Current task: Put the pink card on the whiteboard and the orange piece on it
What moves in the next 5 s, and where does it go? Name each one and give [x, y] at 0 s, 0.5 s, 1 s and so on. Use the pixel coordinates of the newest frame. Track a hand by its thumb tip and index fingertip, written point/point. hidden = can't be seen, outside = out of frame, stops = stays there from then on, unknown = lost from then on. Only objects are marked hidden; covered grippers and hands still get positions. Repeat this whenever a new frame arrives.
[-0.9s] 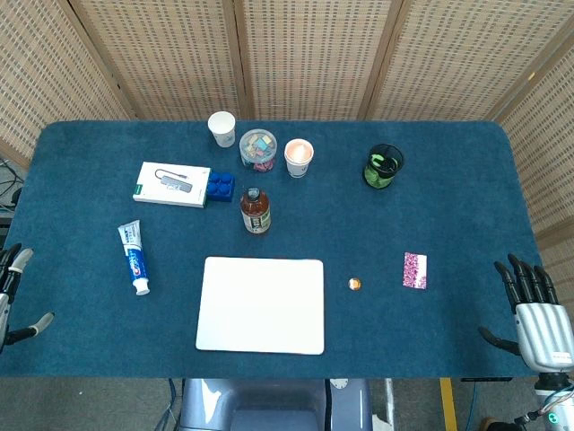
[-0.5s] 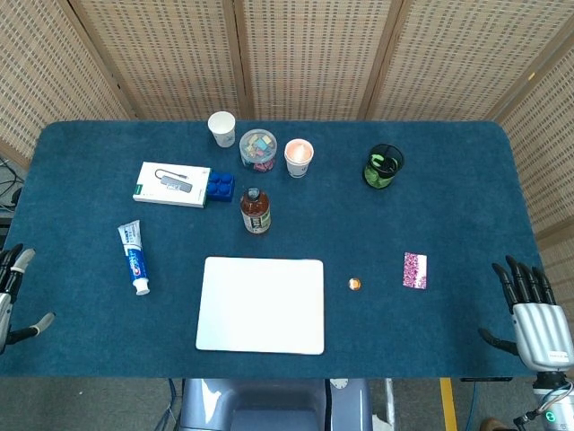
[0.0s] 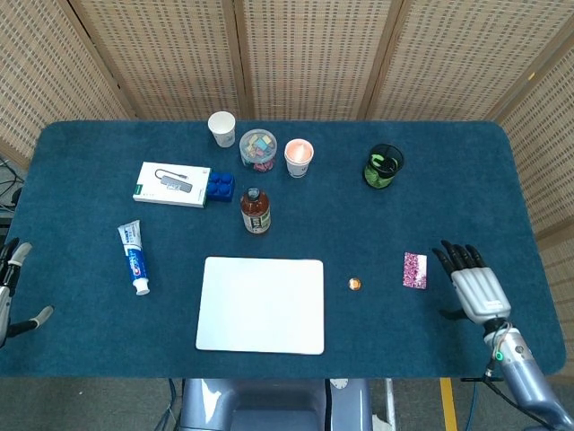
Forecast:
pink patterned card: [415, 270] [415, 270] [415, 270] [415, 270] [412, 272] [396, 275] [342, 283] [300, 289] [291, 279] stops
right robot hand: [441, 312]/[433, 250] [428, 291]/[420, 240] [425, 292]/[416, 244] [421, 292]/[414, 249] [418, 291]/[412, 251] [402, 294]/[396, 254] [351, 302]/[338, 260] [308, 307]/[295, 263] [314, 302]/[299, 249] [341, 298]/[329, 254] [355, 298]/[348, 266]

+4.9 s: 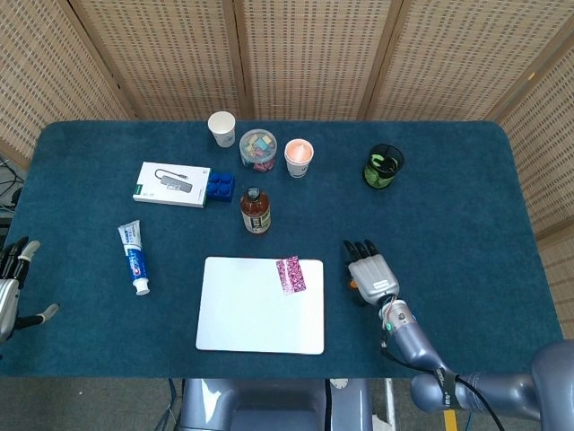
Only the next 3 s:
small round orange piece: [354, 284] [354, 285] [353, 286] [349, 287] [329, 281] [297, 274] [291, 272]
right robot hand: [354, 299]/[347, 265] [356, 293]/[351, 277] [355, 293]/[351, 278] [351, 293]/[348, 278] [332, 288]/[330, 272] [302, 282]/[298, 265] [297, 287]/[289, 240]

